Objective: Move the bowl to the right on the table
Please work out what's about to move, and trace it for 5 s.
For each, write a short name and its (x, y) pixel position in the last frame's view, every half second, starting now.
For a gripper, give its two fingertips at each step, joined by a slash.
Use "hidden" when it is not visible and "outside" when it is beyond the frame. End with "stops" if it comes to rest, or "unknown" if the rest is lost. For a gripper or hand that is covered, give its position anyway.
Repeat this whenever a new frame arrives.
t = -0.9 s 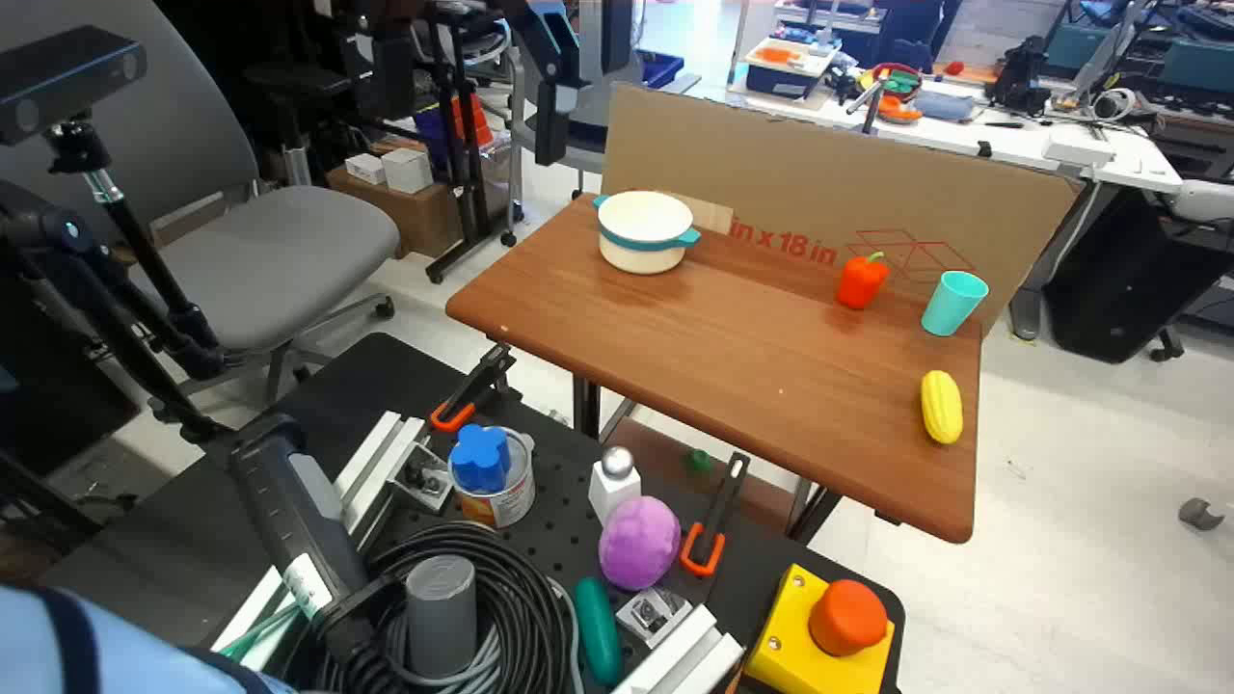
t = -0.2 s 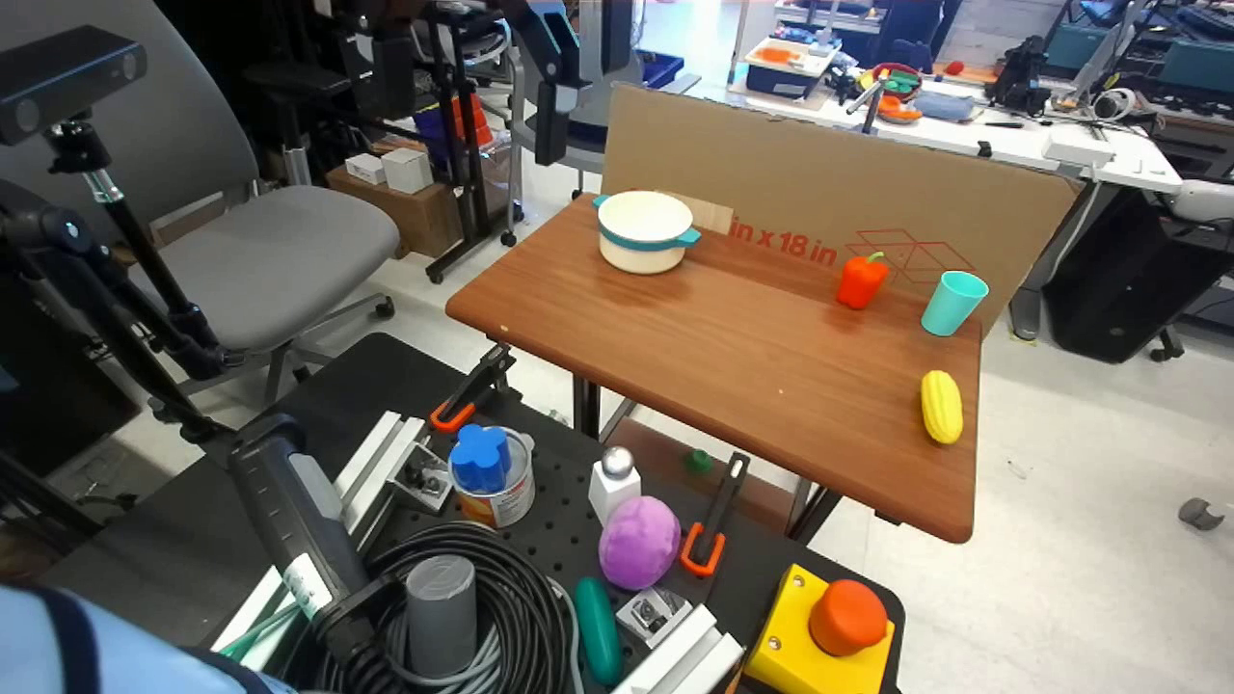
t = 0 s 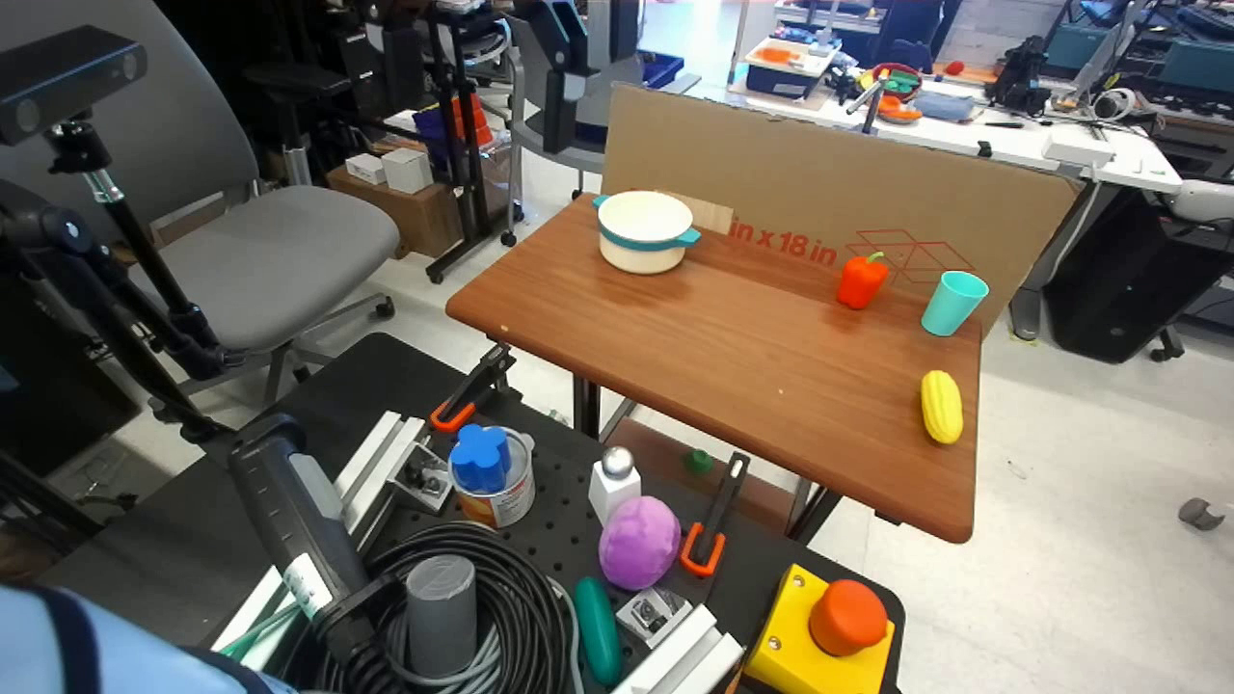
white bowl with teal handles: (644, 231) (644, 231) (644, 231) (644, 231) (644, 231) (644, 231) (644, 231) (641, 233) (661, 245) (719, 269) (777, 292)
gripper: (557, 147)/(419, 109) (722, 58)/(600, 42) (848, 97)/(741, 79) (782, 141)/(699, 125) (770, 172)/(695, 160) (740, 214)/(673, 204) (724, 236)/(663, 227) (701, 258)/(678, 255) (707, 236)/(686, 234) (760, 246)/(735, 245) (866, 304)/(837, 301)

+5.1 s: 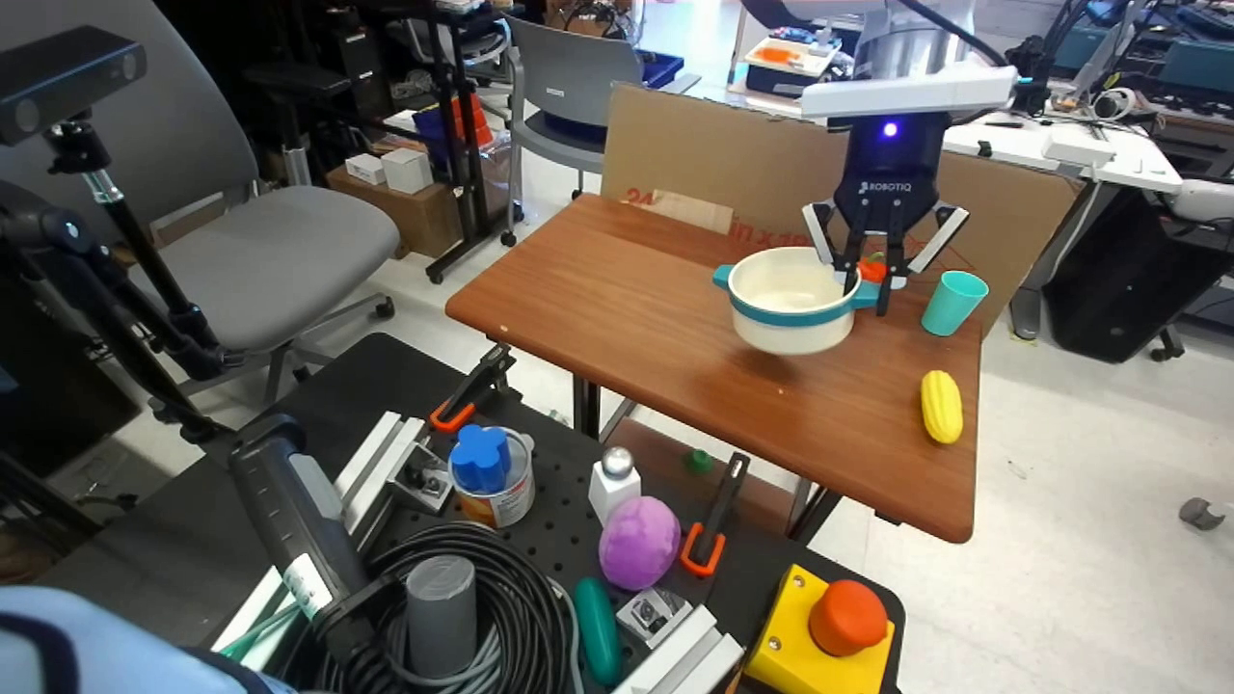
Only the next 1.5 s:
white bowl with teal handles: (792, 299) (807, 331) (818, 344) (823, 351)
gripper: (880, 315)/(851, 311) (891, 349)/(863, 345) (906, 357)/(857, 349) (897, 300)/(803, 294)

